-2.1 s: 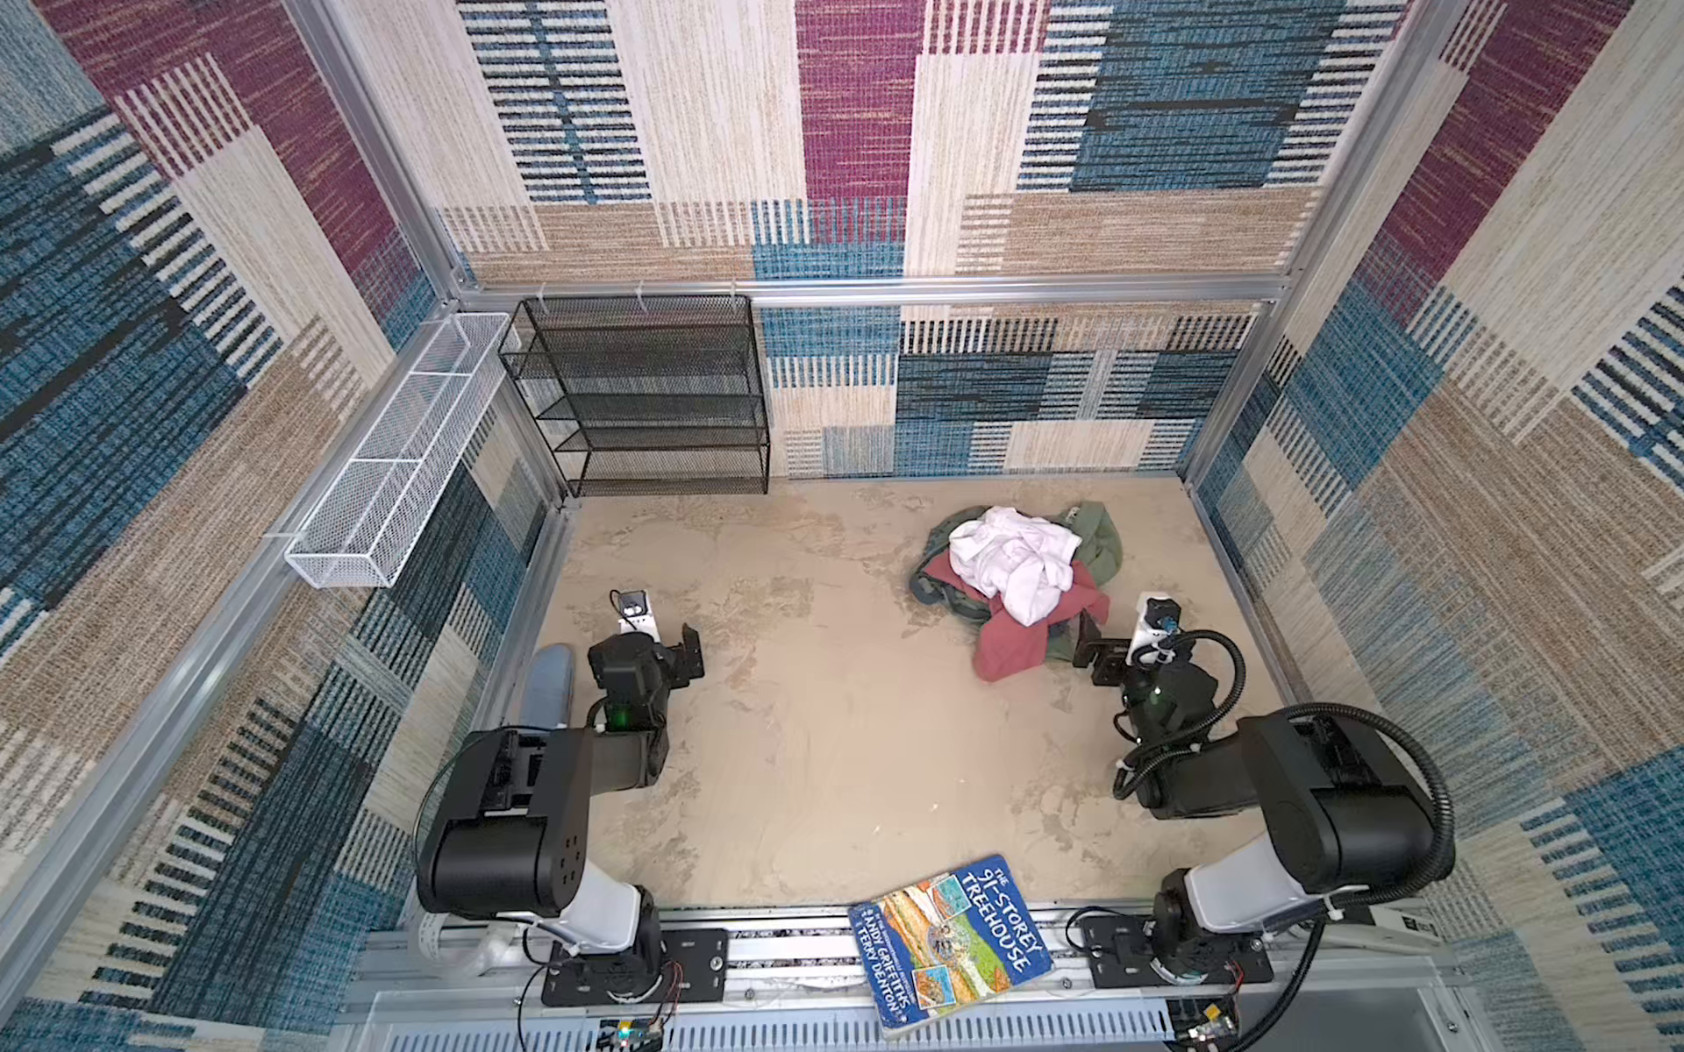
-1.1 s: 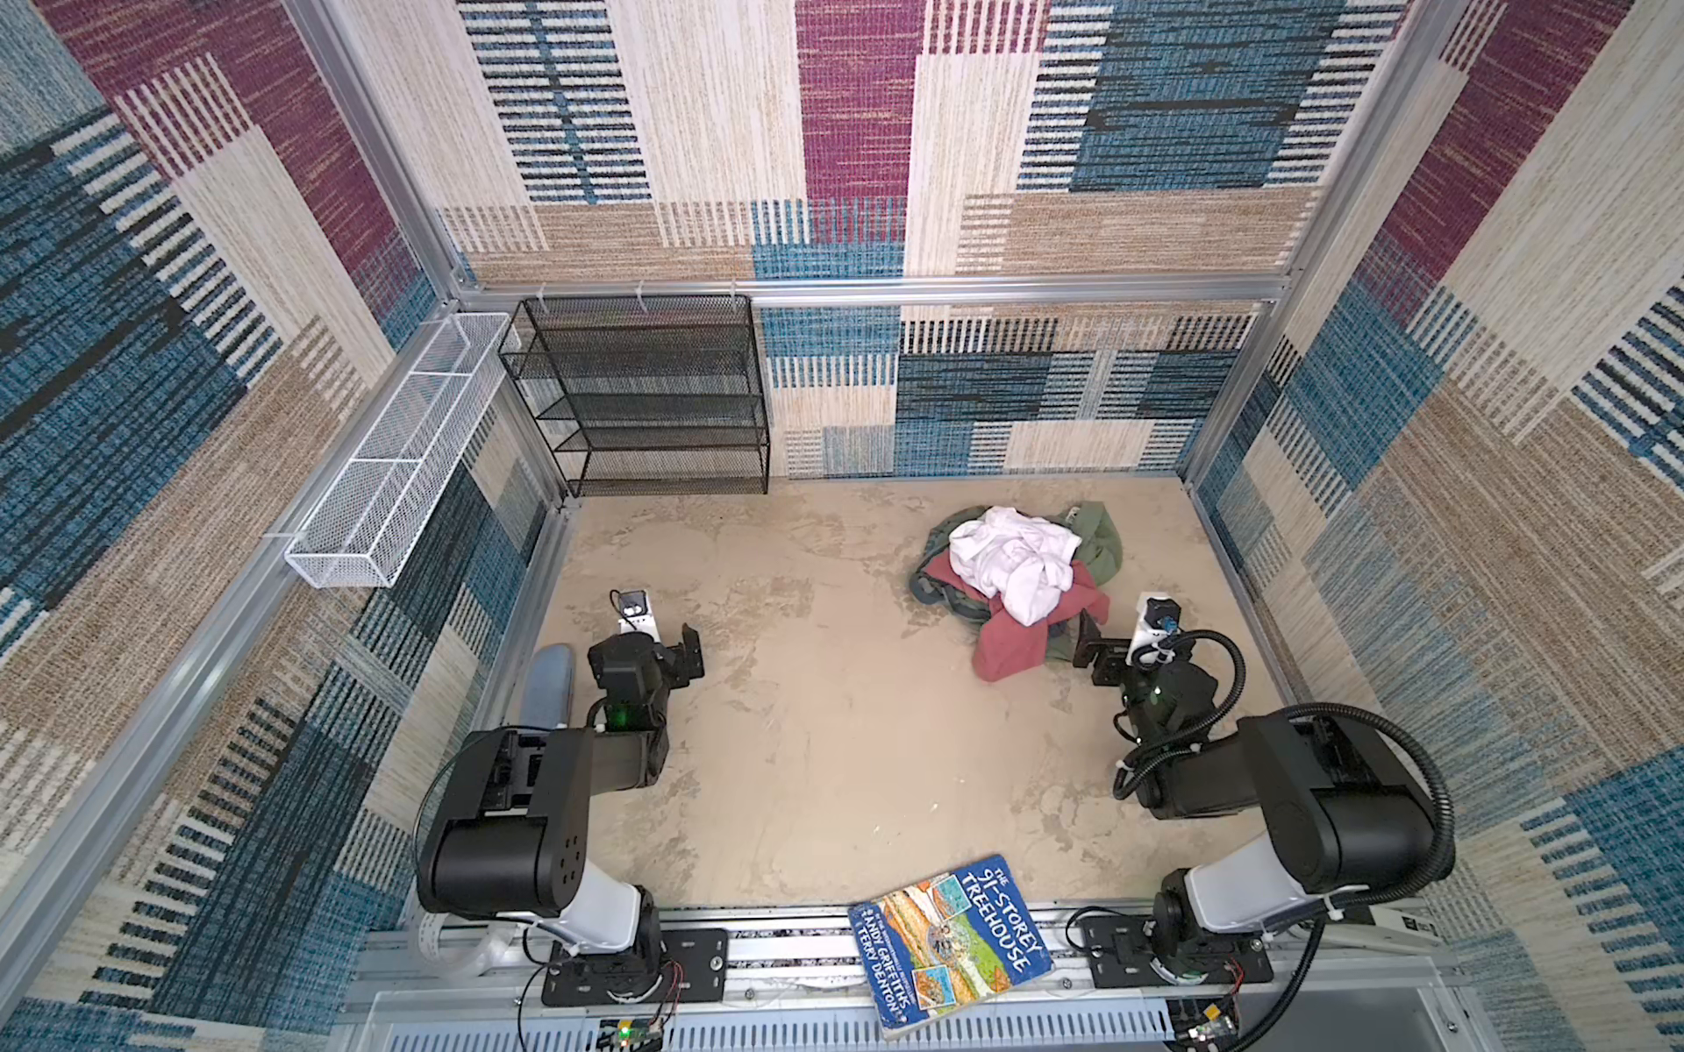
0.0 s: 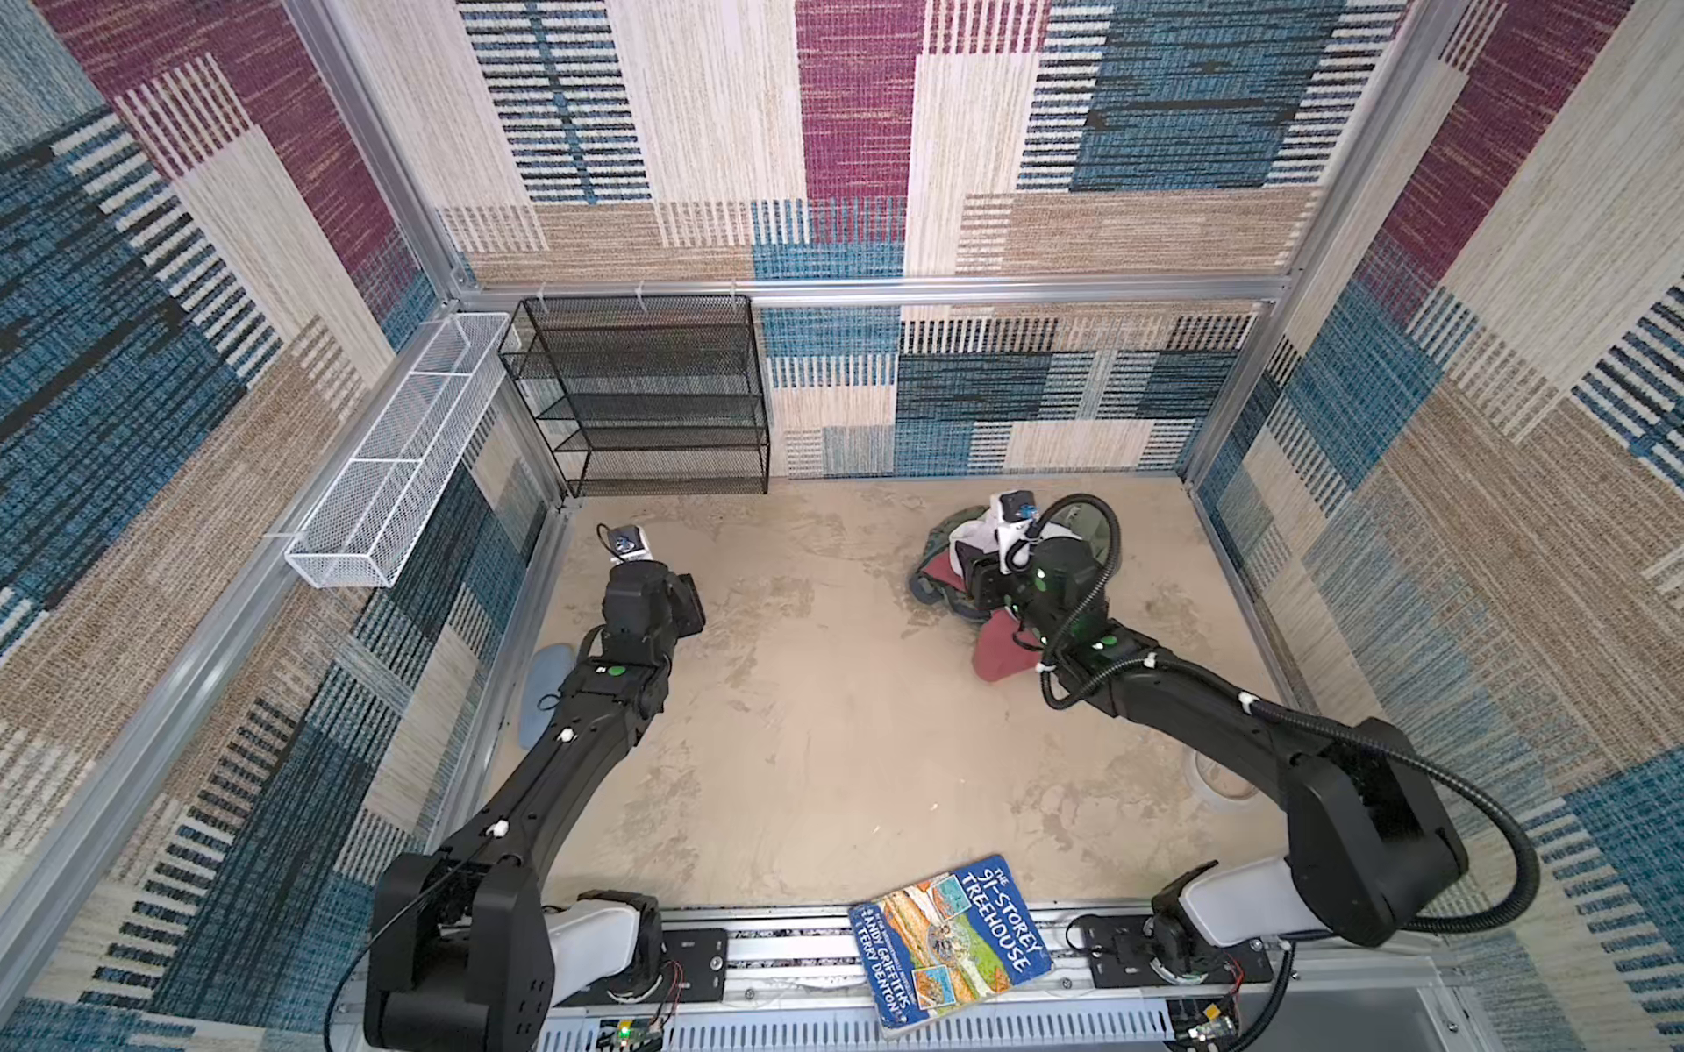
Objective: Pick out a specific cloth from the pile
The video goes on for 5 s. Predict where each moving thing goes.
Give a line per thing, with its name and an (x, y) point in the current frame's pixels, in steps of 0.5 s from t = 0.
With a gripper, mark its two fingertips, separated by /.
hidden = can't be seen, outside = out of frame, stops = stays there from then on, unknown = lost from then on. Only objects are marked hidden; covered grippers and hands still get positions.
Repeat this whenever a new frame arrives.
green printed shirt: (1018, 571) (1018, 571) (1018, 571) (1018, 571) (1018, 570) (1018, 565) (1032, 564) (1047, 556) (1056, 533) (1050, 489) (992, 460)
red shirt: (1016, 610) (1016, 610) (1016, 610) (1016, 610) (1019, 611) (1047, 621) (1097, 611) (1125, 613) (1143, 624) stops
pale pink cloth: (1013, 560) (1013, 560) (1013, 560) (1013, 560) (1013, 560) hidden hidden (1158, 613) (1178, 602) (1176, 585) (1174, 584)
robot's left gripper: (638, 591)/(683, 579) (674, 616)/(713, 604) (675, 621)/(714, 609) (676, 622)/(715, 610) (672, 619)/(712, 607) (666, 613)/(705, 601) (661, 598)/(701, 585) (658, 585)/(698, 571) (652, 570)/(693, 556) (639, 554)/(682, 539) (625, 556)/(669, 541)
robot's right gripper: (959, 545)/(996, 535) (895, 572)/(919, 566) (898, 582)/(924, 577) (904, 589)/(925, 585) (926, 580)/(928, 580) (991, 536)/(994, 536) (1050, 489)/(1052, 489) (1074, 438)/(1077, 439) (1084, 383)/(1087, 383) (1074, 313)/(1076, 312) (1024, 239)/(1026, 238)

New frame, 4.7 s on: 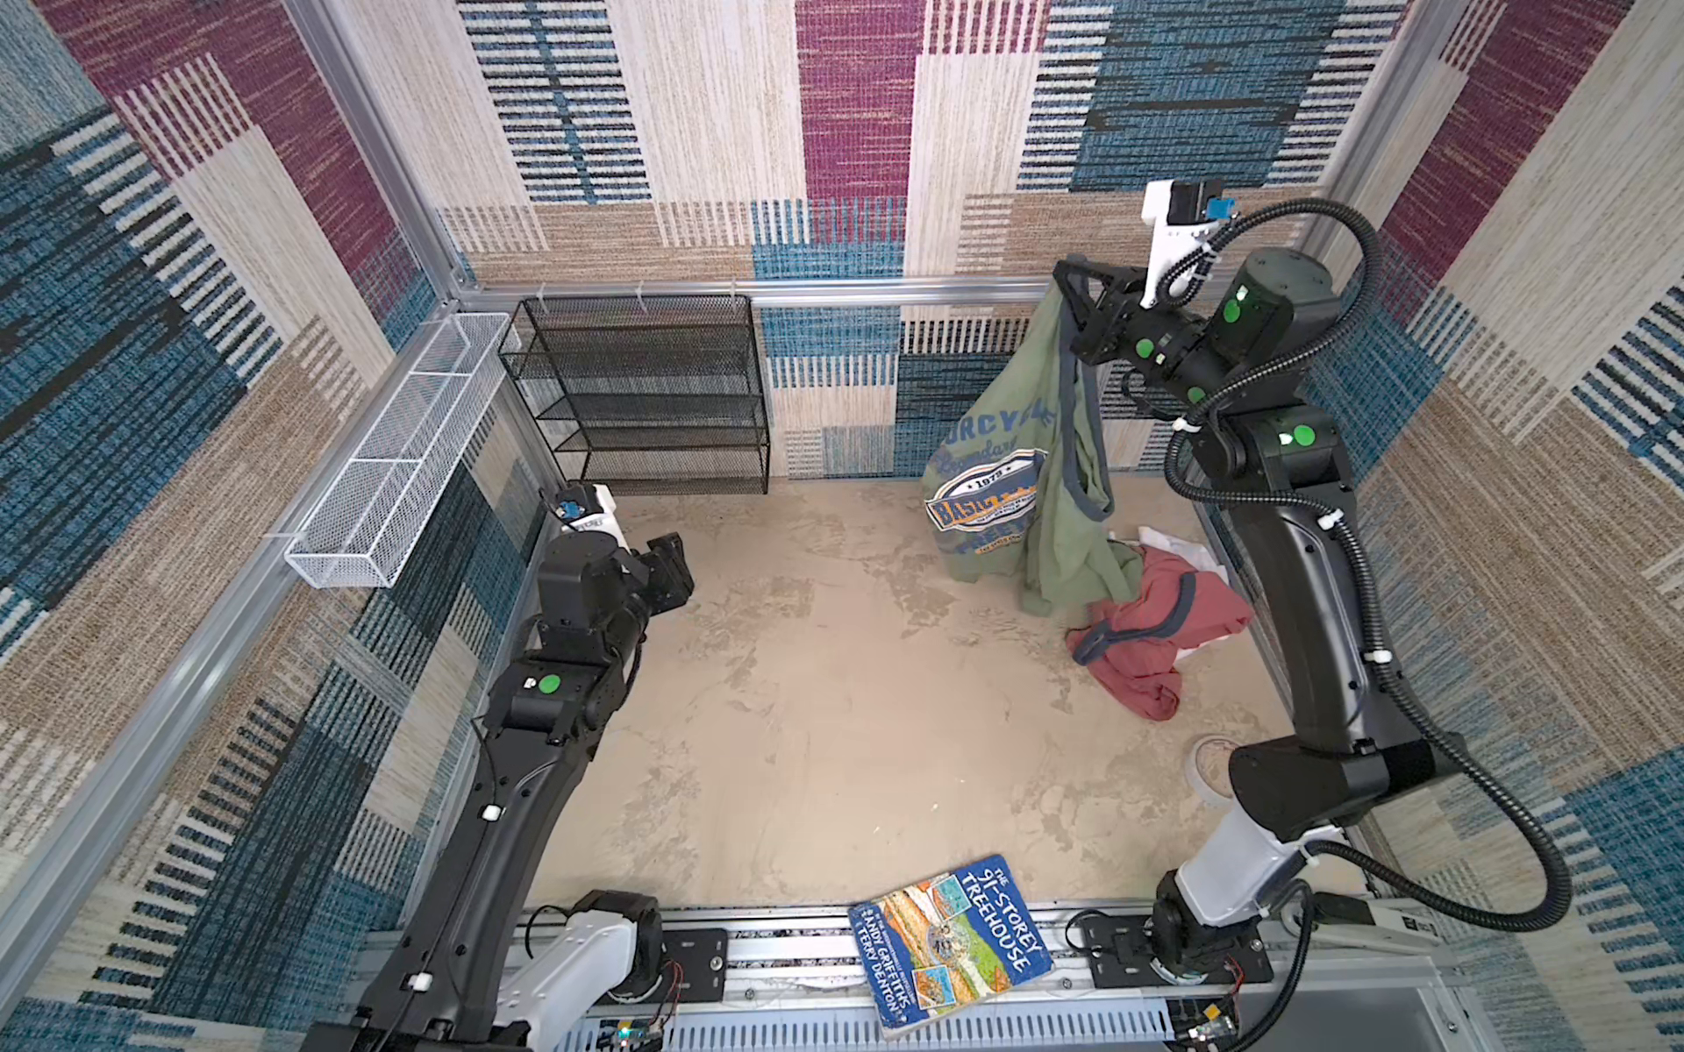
green printed shirt: (1031, 463) (966, 458) (879, 515) (811, 574) (776, 625) (771, 650) stops
robot's left gripper: (635, 553)/(678, 538) (619, 557)/(664, 541) (598, 568)/(644, 551) (564, 593)/(611, 573) (553, 618)/(601, 597) (562, 617)/(609, 597) (592, 617)/(638, 598) (676, 603)/(717, 591) (797, 596)/(836, 596) (884, 623)/(919, 630) (899, 642)/(933, 651)
robot's right gripper: (1057, 267)/(1059, 267) (995, 240)/(997, 239) (854, 279)/(854, 278) (718, 382)/(718, 380) (682, 463)/(682, 462) (669, 558)/(671, 557) (702, 631)/(720, 619) (769, 614)/(796, 594) (919, 599)/(952, 590) (1009, 591)/(1051, 590) (1019, 602)/(1057, 602)

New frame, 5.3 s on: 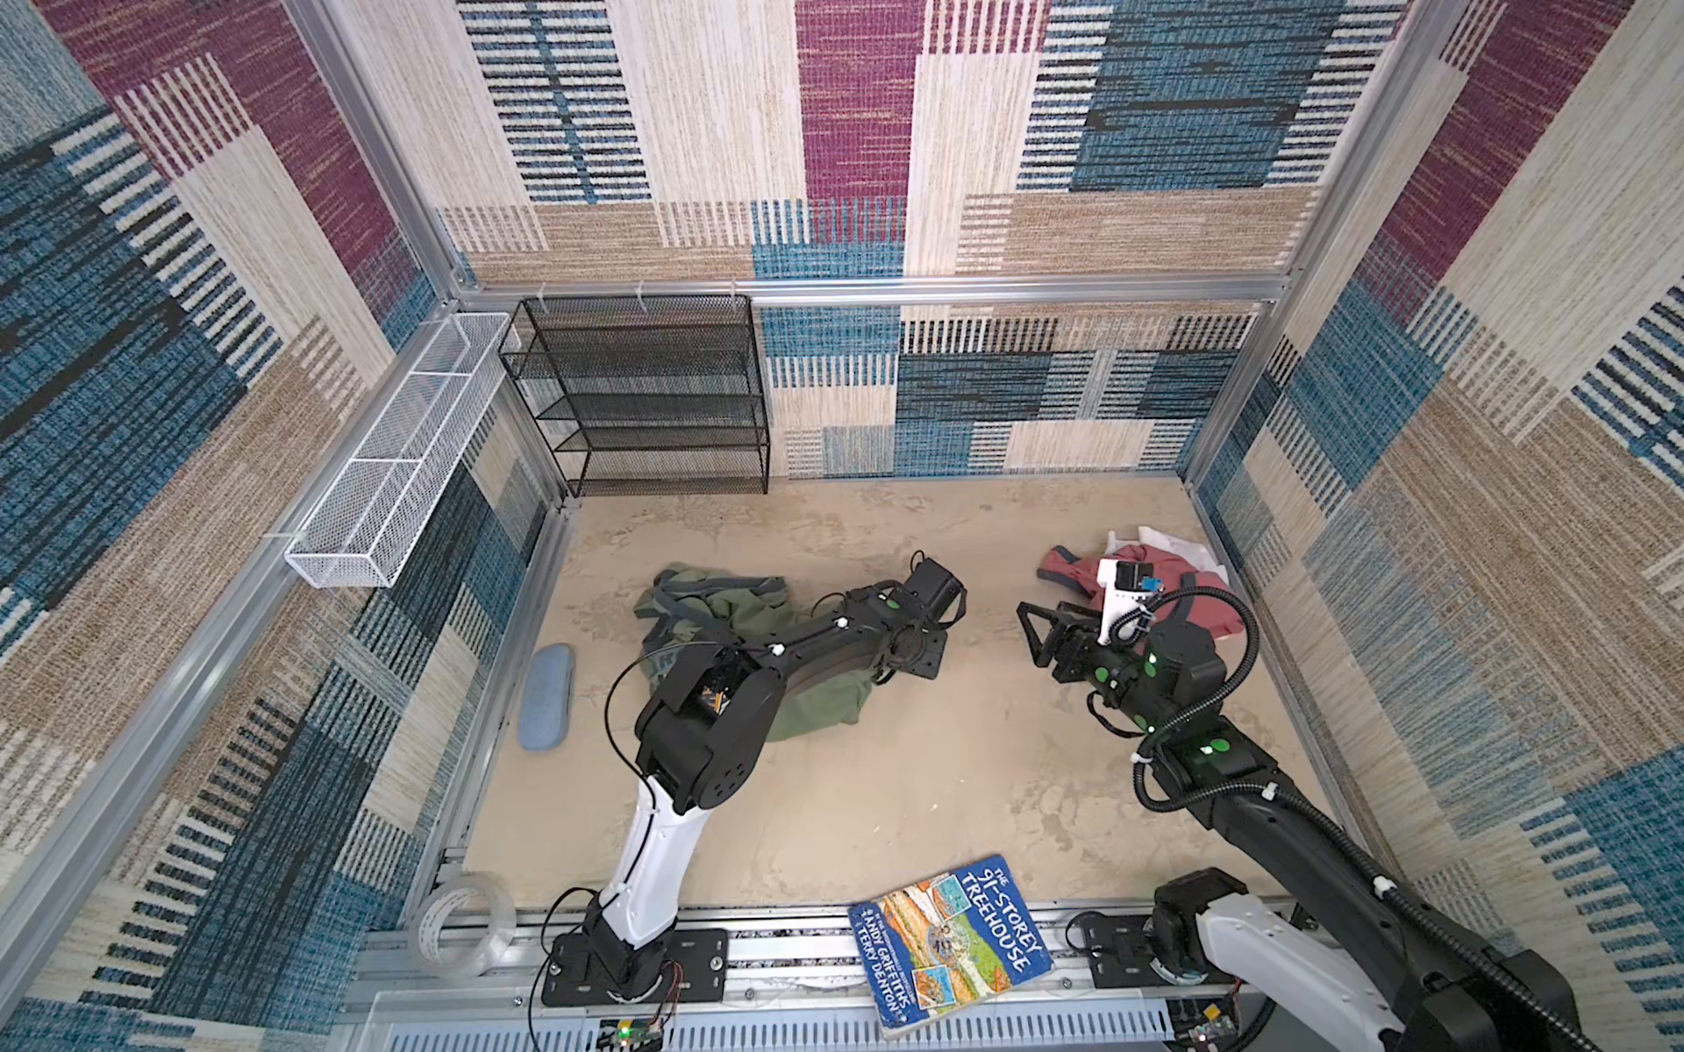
robot's left gripper: (900, 648)/(931, 658) (899, 655)/(924, 663) (908, 652)/(910, 653) (900, 602)/(902, 603) (820, 551)/(822, 551) (726, 541)/(728, 541) (670, 567)/(673, 567) (635, 600)/(637, 600) (635, 623)/(637, 623) (624, 638)/(647, 630) (656, 619)/(679, 612)
robot's right gripper: (1020, 607)/(1057, 607) (1019, 606)/(1056, 605) (1017, 609)/(1053, 609) (1015, 607)/(1051, 609) (1004, 602)/(1038, 603) (996, 601)/(1029, 602) (991, 601)/(1023, 601) (988, 599)/(1019, 599) (968, 608)/(996, 603) (930, 621)/(958, 611) (927, 601)/(957, 593)

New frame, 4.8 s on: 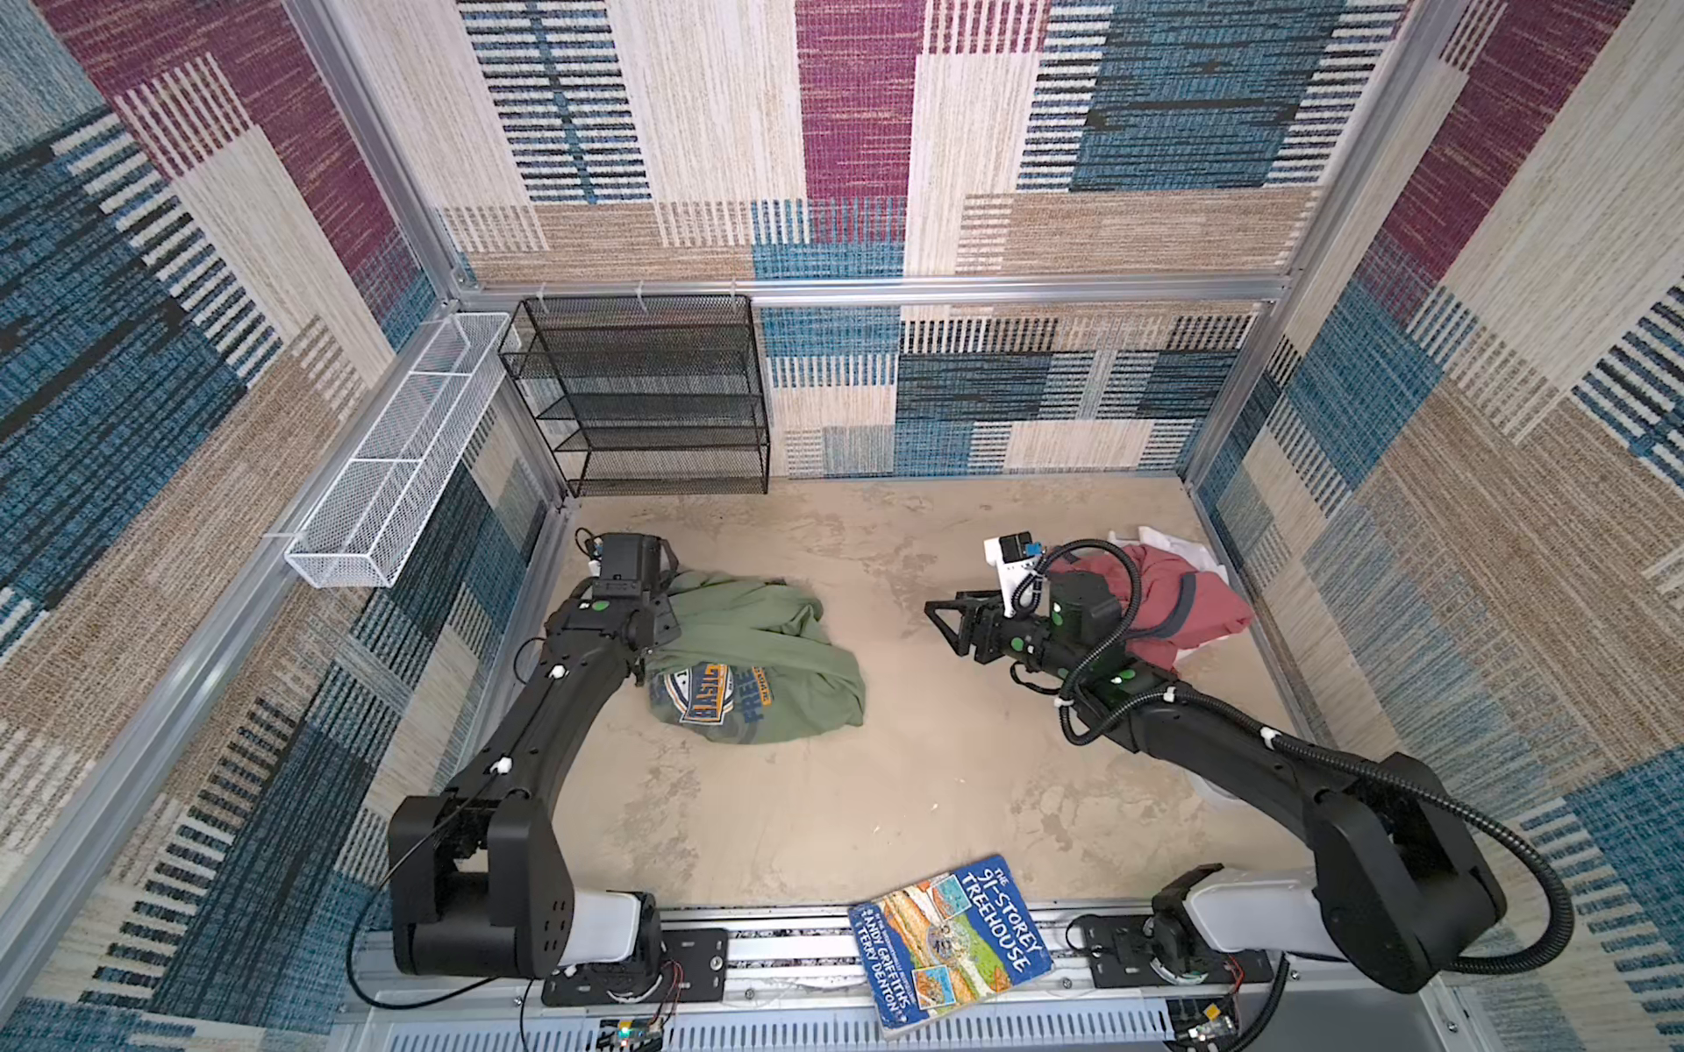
green printed shirt: (747, 655) (747, 655) (747, 655) (747, 655) (747, 655) (738, 645) (713, 640) (695, 641) stops
robot's left gripper: (621, 631)/(648, 621) (722, 615)/(741, 613) (812, 674)/(842, 678) (836, 698)/(865, 702) (845, 704)/(848, 705) (824, 643)/(826, 643) (730, 581)/(732, 581) (667, 572)/(670, 572) (659, 595)/(661, 594) (663, 617)/(666, 614) (647, 602)/(695, 580)
robot's right gripper: (926, 608)/(955, 599) (931, 597)/(964, 589) (955, 593)/(987, 590) (957, 598)/(989, 596) (958, 599)/(990, 597) (958, 599)/(990, 597) (959, 598)/(991, 596) (956, 598)/(988, 596) (954, 597)/(985, 596) (951, 595)/(983, 594) (985, 569)/(1038, 569)

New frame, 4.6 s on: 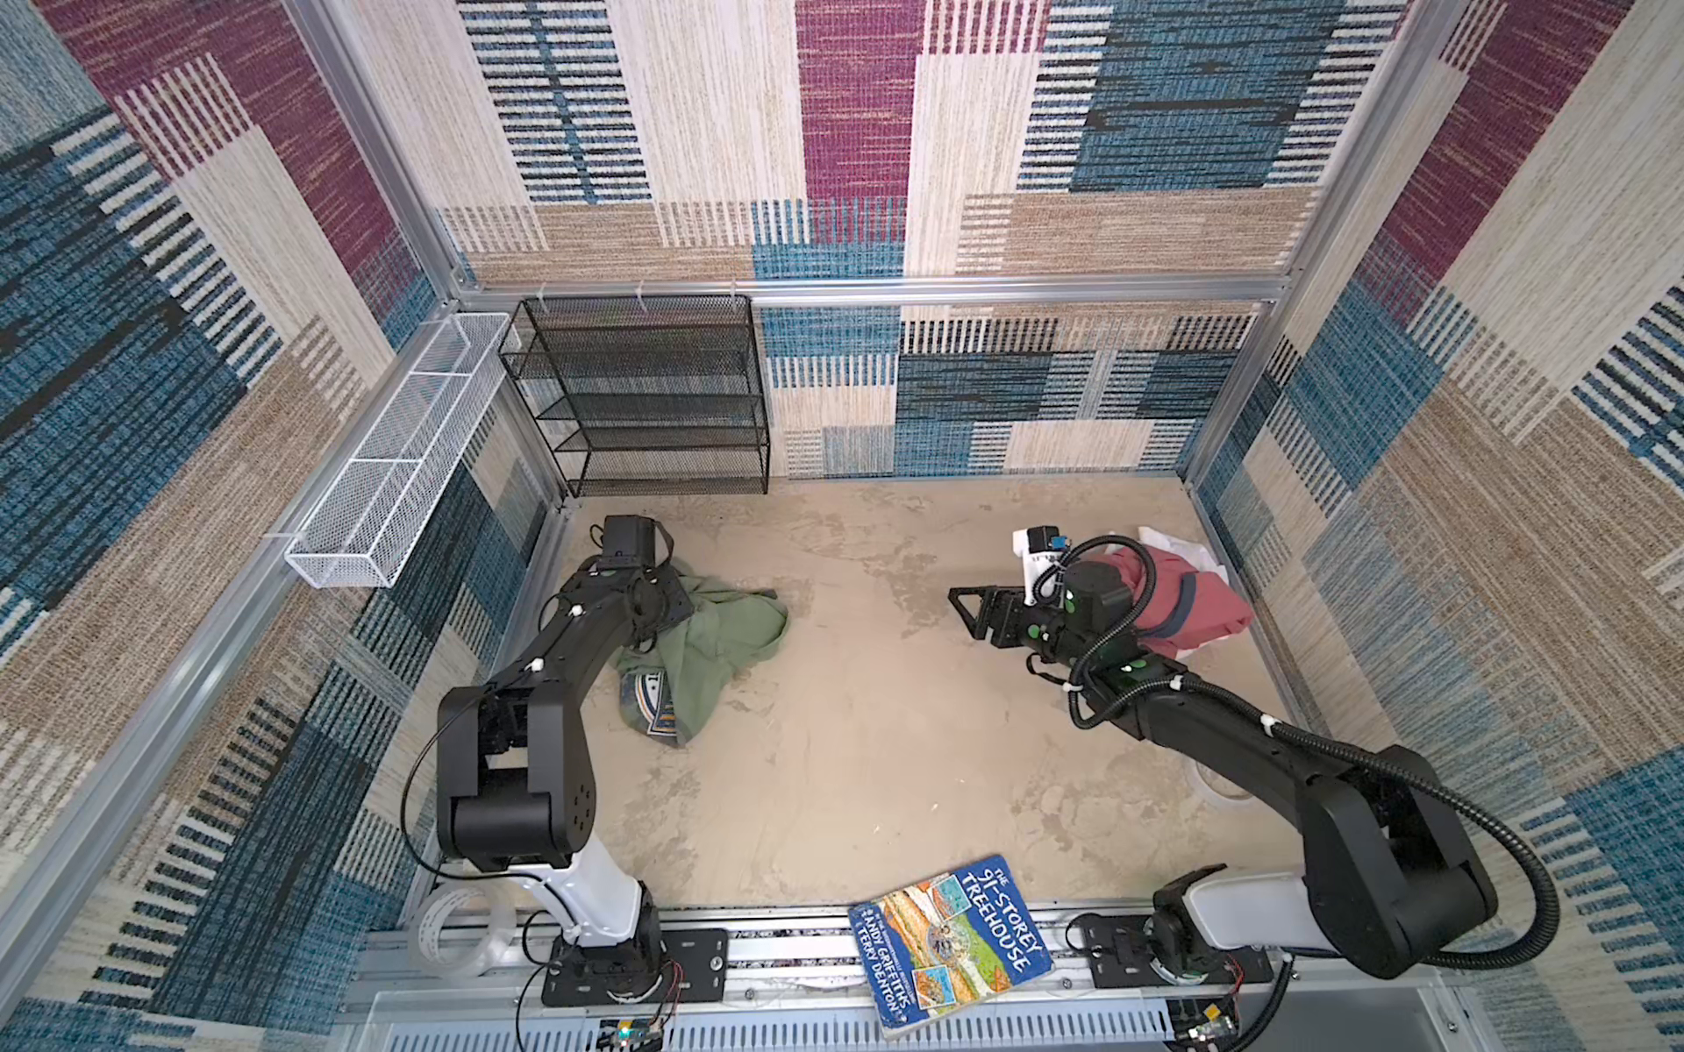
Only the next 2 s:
robot's left gripper: (654, 618)/(681, 604) (642, 603)/(692, 582) (646, 633)/(697, 623) (656, 642)/(704, 641) (651, 637)/(699, 638)
robot's right gripper: (951, 593)/(986, 592) (1014, 564)/(1071, 566) (1089, 603)/(1157, 612) stops

